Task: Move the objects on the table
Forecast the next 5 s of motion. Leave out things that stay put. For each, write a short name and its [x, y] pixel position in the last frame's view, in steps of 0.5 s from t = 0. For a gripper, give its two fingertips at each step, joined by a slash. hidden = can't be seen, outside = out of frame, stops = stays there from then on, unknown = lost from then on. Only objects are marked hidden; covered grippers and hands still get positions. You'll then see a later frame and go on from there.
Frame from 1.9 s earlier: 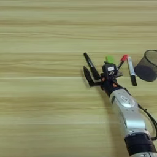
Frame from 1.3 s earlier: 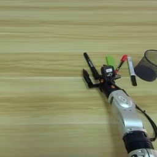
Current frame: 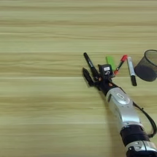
black marker: [92, 66] [91, 66] [75, 67] [70, 66] [65, 66] [63, 66] stops
black robot gripper: [83, 68]/[98, 65] [86, 67]/[94, 65] [73, 68]/[79, 66] [68, 68]/[75, 65] [62, 67]/[71, 64] [60, 65]/[72, 61] [60, 62]/[77, 57] [62, 58]/[82, 53] [78, 53]/[99, 51] [89, 53]/[111, 53] [93, 56]/[114, 57]

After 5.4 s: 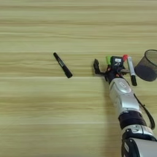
green eraser: [111, 64] [111, 64] [109, 64] [98, 63] [87, 64] [81, 65] stops
black robot gripper: [95, 59]/[117, 60] [95, 57]/[116, 60] [93, 56]/[113, 60] [83, 57]/[103, 60] [73, 58]/[91, 61] [67, 60]/[84, 62] [66, 61]/[84, 62] [74, 57]/[94, 57] [87, 54]/[107, 55] [97, 54]/[119, 56] [103, 56]/[124, 60]

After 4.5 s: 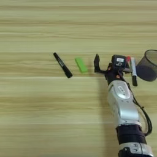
red and black marker: [122, 66] [122, 66] [122, 66] [122, 66] [122, 66] [122, 66] [122, 66] [117, 62] [114, 60] [119, 58] [122, 58]
black robot gripper: [97, 54]/[119, 56] [103, 56]/[124, 60] [102, 63]/[123, 67] [102, 65]/[123, 69] [100, 64]/[121, 69] [104, 63]/[121, 69] [108, 62]/[121, 68] [106, 60]/[110, 66] [104, 58]/[107, 63] [108, 55]/[111, 61] [110, 54]/[113, 61]

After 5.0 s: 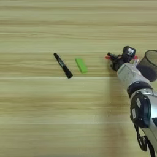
white marker with black cap: [133, 73] [134, 73] [134, 73] hidden [134, 73] [134, 73] [134, 73] [134, 73] [131, 73] [121, 70] [102, 68]
black robot gripper: [110, 54]/[113, 61] [110, 58]/[119, 63] [108, 60]/[123, 65] [111, 62]/[132, 64] [121, 74]/[142, 77] [122, 75]/[143, 78] [124, 76]/[143, 79] [127, 76]/[140, 79] [128, 76]/[136, 78] [119, 74]/[125, 76] [102, 72]/[107, 73]

